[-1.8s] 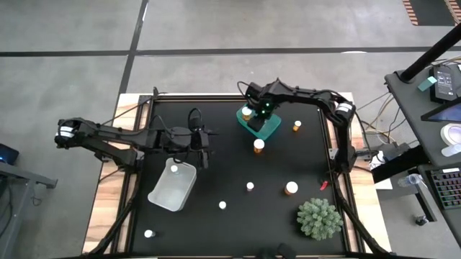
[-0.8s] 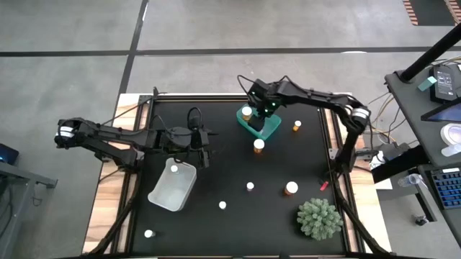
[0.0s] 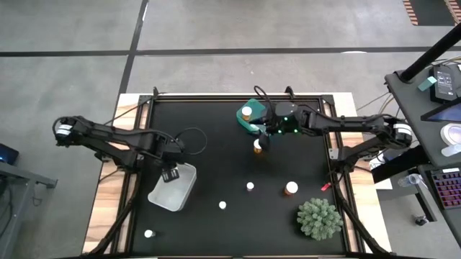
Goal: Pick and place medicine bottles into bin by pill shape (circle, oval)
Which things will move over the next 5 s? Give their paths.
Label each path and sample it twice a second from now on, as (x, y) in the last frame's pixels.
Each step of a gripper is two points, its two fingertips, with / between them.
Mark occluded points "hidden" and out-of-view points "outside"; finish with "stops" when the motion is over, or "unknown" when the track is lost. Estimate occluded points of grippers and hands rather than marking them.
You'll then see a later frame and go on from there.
left gripper: (177, 164)/(175, 165) (178, 167)/(176, 168) (179, 169)/(176, 170) (179, 169)/(176, 170) (179, 169)/(176, 170) (179, 168)/(176, 169) (179, 168)/(177, 169) (181, 168)/(178, 169) (187, 174)/(184, 175) (197, 188)/(194, 191) (174, 232)/(165, 235)

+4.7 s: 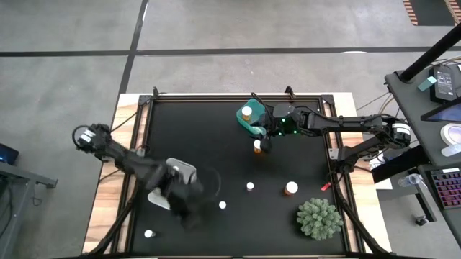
small clear white-capped bottle: (150, 234) hidden hidden hidden hidden hidden hidden hidden (229, 140) (230, 140) (233, 135)
left gripper: (196, 215)/(191, 219) (160, 242)/(148, 246) (157, 235)/(144, 240) (155, 233)/(145, 237) (154, 232)/(147, 236) (171, 234)/(164, 238) (200, 221)/(195, 226) (212, 186)/(209, 192) (225, 150)/(223, 157) (230, 136)/(229, 143) (229, 134)/(228, 143)
right gripper: (250, 126)/(250, 124) (251, 135)/(251, 133) (250, 135)/(250, 132) (250, 134)/(250, 132) (250, 134)/(250, 132) (250, 134)/(250, 132) (247, 136)/(247, 132) (242, 141)/(242, 132) (237, 146)/(237, 132) (232, 145)/(232, 134) (231, 139)/(232, 132)

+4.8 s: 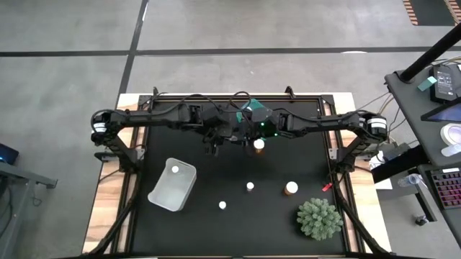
small clear white-capped bottle: (231, 140) (235, 129) (238, 119) (241, 112) (240, 110) (238, 110) stops
left gripper: (230, 136)/(230, 143) (226, 132)/(226, 142) (222, 127)/(221, 140) (221, 123)/(220, 134) (227, 119)/(227, 127) (235, 115)/(238, 128) (236, 112)/(240, 123) (237, 113)/(240, 122) stops
right gripper: (230, 143)/(230, 136) (234, 134)/(234, 127) (238, 124)/(239, 118) (241, 118)/(241, 112) (239, 116)/(240, 111) (235, 117)/(236, 112) (235, 118)/(235, 112) (235, 118)/(235, 112) (234, 119)/(235, 112) (234, 120)/(235, 111) (236, 122)/(236, 109)

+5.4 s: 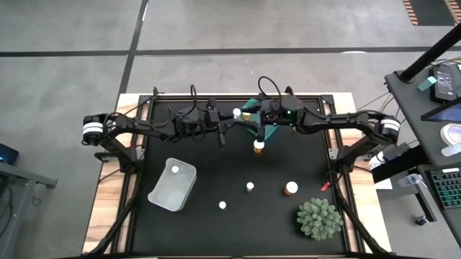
small clear white-capped bottle: (237, 114) (236, 117) (236, 117) (236, 116) (235, 115) (235, 115) (239, 112) (253, 108) (260, 111) (262, 113) (261, 114)
left gripper: (237, 115)/(238, 122) (236, 117)/(237, 124) (236, 117)/(237, 123) (236, 116)/(237, 122) (236, 116)/(237, 122) (236, 115)/(238, 122) (235, 114)/(238, 125) (225, 104)/(230, 116) (219, 80)/(225, 90) (212, 67)/(220, 76) (211, 65)/(219, 74)
right gripper: (238, 123)/(240, 109) (238, 120)/(239, 107) (236, 120)/(237, 107) (234, 121)/(235, 108) (232, 120)/(233, 110) (232, 118)/(233, 112) (236, 115)/(237, 109) (250, 111)/(253, 105) (257, 113)/(260, 108) stops

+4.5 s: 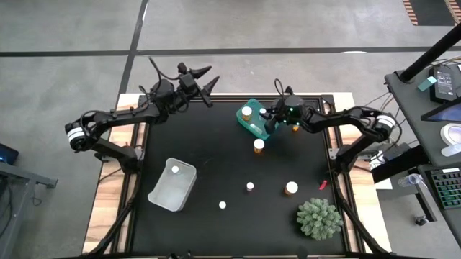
left gripper: (212, 66)/(220, 76) (211, 65)/(219, 74) (210, 64)/(218, 73) (210, 63)/(218, 73) (223, 93)/(227, 105) (230, 124)/(230, 138) (230, 152)/(228, 165) (228, 150)/(227, 163) (221, 148)/(220, 162) (212, 146)/(211, 160) (205, 145)/(205, 159)
right gripper: (259, 115)/(262, 110) (257, 116)/(260, 110) (255, 117)/(259, 109) (254, 117)/(258, 109) (258, 119)/(261, 108) (257, 128)/(259, 119) (254, 143)/(254, 134) (257, 164)/(255, 152) (257, 163)/(255, 151) (256, 157)/(255, 144) (256, 154)/(255, 141)

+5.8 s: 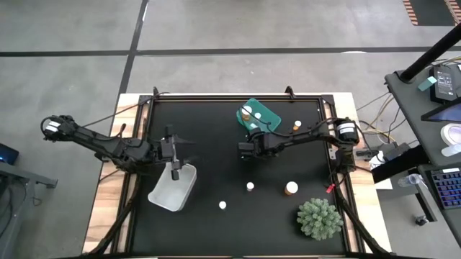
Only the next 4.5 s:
left gripper: (197, 143)/(198, 158) (197, 142)/(198, 157) (197, 142)/(199, 156) (197, 142)/(200, 156) (197, 142)/(200, 156) (197, 142)/(200, 156) (200, 143)/(201, 157) (212, 153)/(213, 167) (224, 177)/(222, 189) (230, 199)/(225, 212)
right gripper: (256, 152)/(256, 142) (257, 151)/(257, 142) (255, 140)/(255, 130) (261, 126)/(263, 117) (265, 123)/(268, 114) (267, 125)/(270, 115) (265, 127)/(269, 114) (264, 136)/(267, 121) (265, 142)/(266, 126) (266, 142)/(267, 126)

